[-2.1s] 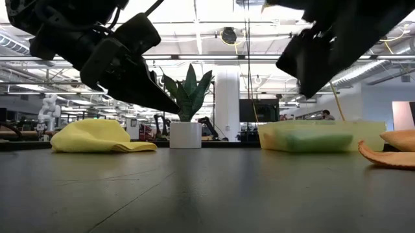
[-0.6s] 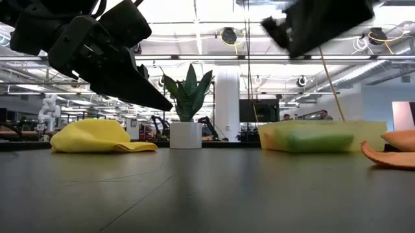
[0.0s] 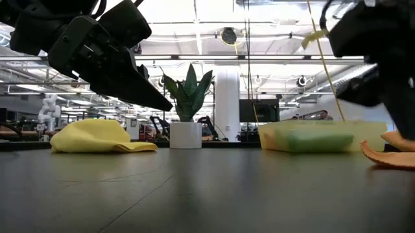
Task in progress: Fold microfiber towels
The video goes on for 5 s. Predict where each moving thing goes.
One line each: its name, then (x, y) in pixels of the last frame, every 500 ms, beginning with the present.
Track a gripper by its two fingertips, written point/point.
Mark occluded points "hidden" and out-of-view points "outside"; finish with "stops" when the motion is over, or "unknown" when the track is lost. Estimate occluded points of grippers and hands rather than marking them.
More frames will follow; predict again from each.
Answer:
orange microfiber towel: (403, 151) (403, 151) (403, 152) (403, 153) (403, 153) (403, 153) (403, 153) (403, 153) (401, 154) (360, 137) (261, 112)
left gripper: (172, 108)/(171, 106) (173, 107)/(171, 105) (173, 107)/(171, 105) (172, 90)/(170, 88) (167, 64)/(165, 62) (165, 66)/(163, 63) (169, 73)/(167, 70) (168, 77)/(167, 74) (168, 79)/(167, 77) (172, 71)/(170, 69) (162, 19)/(160, 15)
right gripper: (407, 138)/(414, 136) (383, 161)/(414, 159) (369, 134)/(403, 130) (330, 121)/(353, 123) (278, 63)/(285, 61) outside (376, 121)/(399, 115) (378, 157)/(403, 153) (361, 159)/(373, 162) (276, 77)/(280, 80) outside

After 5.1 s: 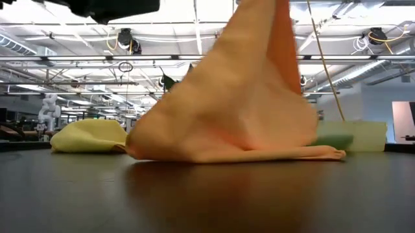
orange microfiber towel: (239, 107) (244, 115) (250, 123) (253, 129) (252, 131) (250, 125) (245, 110) (239, 100) (226, 114) (224, 106) (224, 92)
left gripper: (160, 6)/(157, 3) (196, 16)/(191, 20) (232, 25)/(226, 36) (259, 30)/(252, 47) (261, 43)/(258, 53) (255, 63)/(253, 60) outside outside outside outside outside
right gripper: outside outside outside (253, 57)/(255, 63) (249, 61)/(251, 67) (254, 47)/(258, 52) (276, 23)/(284, 26) (302, 21)/(317, 20) (348, 109)/(377, 94) outside outside

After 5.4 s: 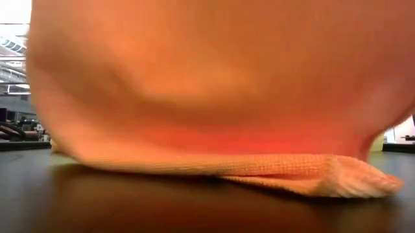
orange microfiber towel: (224, 81) (232, 84) (240, 88) (246, 94) (263, 106) (268, 122) (274, 100) (266, 128) (260, 134) (264, 127) (271, 125)
left gripper: outside outside outside (54, 82)/(53, 75) (142, 57)/(140, 53) (171, 79)/(169, 76) (159, 30)/(157, 27) (180, 85)/(178, 82) (188, 85)/(186, 83) (185, 84)/(183, 81) (179, 72)/(177, 70)
right gripper: outside outside outside outside outside (328, 54)/(331, 58) outside (344, 67)/(347, 70) (343, 82)/(345, 85) (360, 58)/(363, 61) (384, 41)/(387, 45)

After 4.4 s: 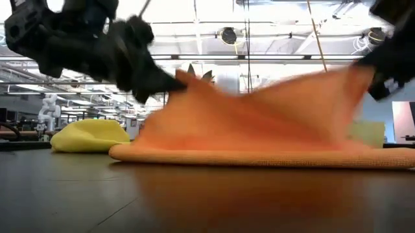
orange microfiber towel: (263, 128) (271, 124) (272, 127) (269, 135) (259, 139) (253, 146) (256, 143) (258, 149) (262, 153) stops
left gripper: (187, 87)/(185, 85) (179, 70)/(177, 67) (180, 81)/(178, 78) (178, 87)/(176, 85) (178, 102)/(176, 99) (178, 104)/(176, 101) (177, 102)/(175, 100) (186, 114)/(184, 111) (188, 127)/(186, 124) (190, 126)/(184, 123) (192, 121)/(182, 118)
right gripper: (352, 63)/(355, 67) (393, 37)/(396, 41) (348, 57)/(350, 60) (372, 58)/(376, 61) (346, 112)/(349, 115) (326, 127)/(329, 130) (328, 109)/(331, 112) (327, 126)/(330, 129) (323, 140)/(327, 143) (315, 131)/(319, 134) (305, 118)/(310, 121)

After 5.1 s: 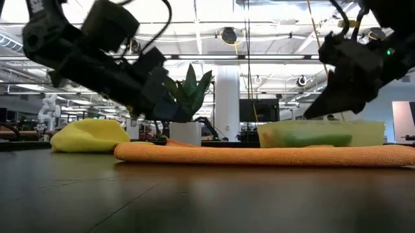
orange microfiber towel: (265, 155) (265, 155) (266, 155) (268, 156) (270, 156) (274, 157) (284, 158) (290, 160) (285, 164) (279, 164) (258, 162)
left gripper: (192, 120)/(182, 117) (184, 131)/(176, 129) (181, 123)/(174, 121) (177, 144)/(172, 142) (174, 134)/(170, 132) (171, 127)/(168, 124) (172, 132)/(170, 125) (177, 147)/(172, 143) (183, 129)/(180, 126) (186, 143)/(183, 141) (184, 145)/(181, 142)
right gripper: (303, 115)/(309, 118) (319, 140)/(324, 145) (321, 134)/(326, 138) (312, 132)/(318, 135) (298, 142)/(303, 144) (290, 144)/(294, 147) (310, 117)/(314, 122) (343, 136)/(350, 140) (328, 146)/(342, 152) (295, 136)/(299, 140) (290, 114)/(297, 121)

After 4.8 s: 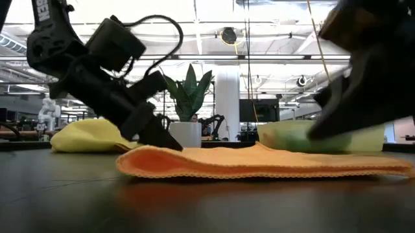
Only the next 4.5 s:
orange microfiber towel: (258, 162) (258, 162) (258, 163) (259, 148) (249, 101) (250, 120) (250, 143) (249, 146) (254, 150) (260, 151)
left gripper: (184, 151)/(180, 149) (185, 135)/(183, 133) (186, 134)/(183, 131) (180, 133)/(177, 127) (165, 148)/(163, 144) (165, 138)/(162, 135) (165, 124)/(163, 122) (170, 133)/(167, 130) (172, 145)/(168, 141) (180, 132)/(174, 129)
right gripper: (307, 133)/(313, 138) (265, 85)/(274, 95) (235, 147)/(254, 165) (244, 126)/(253, 136) outside outside (211, 116)/(216, 120) (212, 126)/(216, 130) (220, 139)/(231, 141) (234, 108)/(264, 110)

